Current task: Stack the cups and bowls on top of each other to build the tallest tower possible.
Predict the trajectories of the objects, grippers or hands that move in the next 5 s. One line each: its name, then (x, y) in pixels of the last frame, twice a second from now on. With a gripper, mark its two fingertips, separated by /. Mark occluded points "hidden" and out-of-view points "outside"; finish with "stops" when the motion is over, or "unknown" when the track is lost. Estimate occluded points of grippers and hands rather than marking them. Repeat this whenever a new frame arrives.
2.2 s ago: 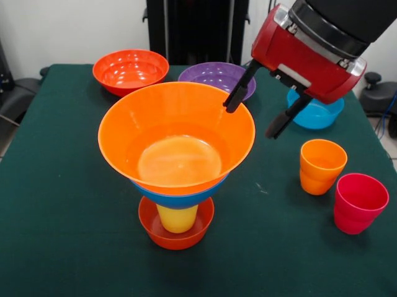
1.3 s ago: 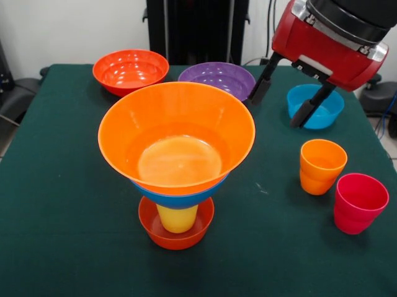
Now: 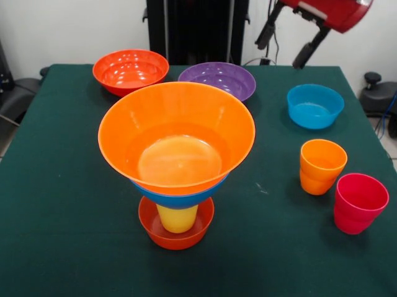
gripper: (295, 70)/(267, 55) (271, 55)/(245, 40) (255, 62)/(231, 49) (256, 58)/(235, 46) (260, 68)/(240, 56) (251, 83)/(231, 72) (258, 88)/(239, 77) (261, 90)/(242, 79) (249, 90)/(232, 78) (253, 92)/(236, 80) (255, 93)/(238, 81)

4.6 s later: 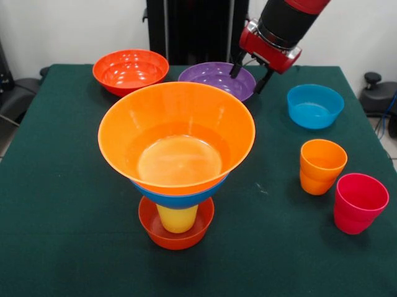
gripper: (253, 92)/(236, 80) (255, 94)/(238, 82) (252, 101)/(236, 89) (250, 105)/(234, 93) (253, 105)/(237, 93) (253, 105)/(237, 94) (250, 108)/(234, 97) (250, 111)/(235, 100) (243, 103)/(243, 103) (241, 102)/(241, 102) (236, 99)/(236, 99)

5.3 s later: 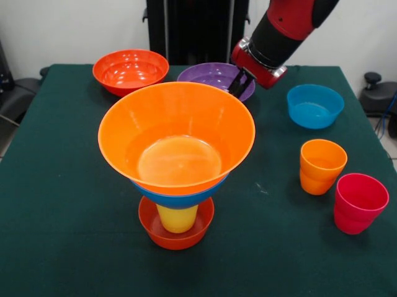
gripper: (233, 97)/(233, 97) (238, 90)/(238, 90) (247, 93)/(232, 80) (248, 87)/(233, 75) (250, 90)/(236, 78) (255, 95)/(240, 83) (258, 99)/(243, 88) (263, 103)/(248, 92) (261, 105)/(247, 94) (257, 99)/(244, 88) (254, 98)/(240, 87)

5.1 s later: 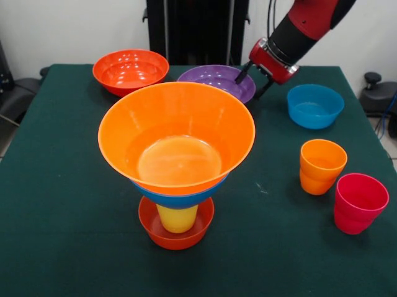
purple bowl: (216, 86) (213, 77) (213, 73) (219, 62) (230, 42) (238, 21) (244, 6) (248, 3) (252, 1) (248, 1) (233, 8)
gripper: (253, 98)/(240, 87) (244, 91)/(244, 91) (237, 89)/(237, 89) (243, 77)/(243, 77) (254, 59)/(254, 59) (265, 33)/(265, 33) (278, 13)/(278, 13) (288, 10)/(288, 10) (297, 6)/(297, 6) outside (279, 12)/(279, 12)

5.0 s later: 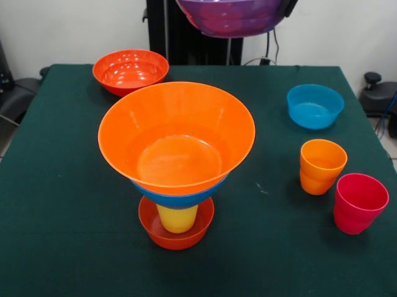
purple bowl: (233, 8) (217, 20) (203, 41) (193, 63) (197, 64) (204, 70) (201, 84) (192, 89) (200, 77) (218, 54) (227, 36)
gripper: (279, 12)/(279, 12) (263, 27)/(263, 27) (244, 52)/(244, 52) (230, 80)/(230, 80) (236, 84)/(236, 84) (248, 91)/(248, 91) (244, 108)/(244, 108) (231, 115)/(231, 115) (231, 115)/(231, 115) (257, 84)/(257, 84) (273, 58)/(273, 58)

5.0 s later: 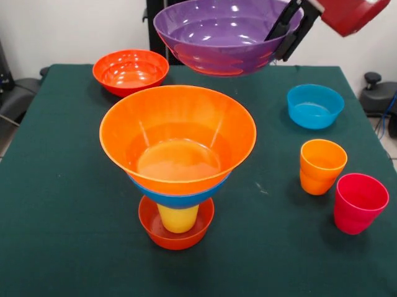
purple bowl: (227, 36) (230, 24) (216, 27) (201, 32) (198, 39) (194, 52) (188, 75) (187, 87) (186, 92) (183, 100) (179, 115)
gripper: (274, 58)/(274, 58) (282, 41)/(282, 41) (267, 44)/(267, 44) (249, 49)/(249, 49) (248, 54)/(248, 54) (244, 68)/(244, 68) (236, 99)/(236, 99) (235, 112)/(235, 112) (233, 118)/(233, 118) (232, 124)/(232, 124) (227, 139)/(227, 139)

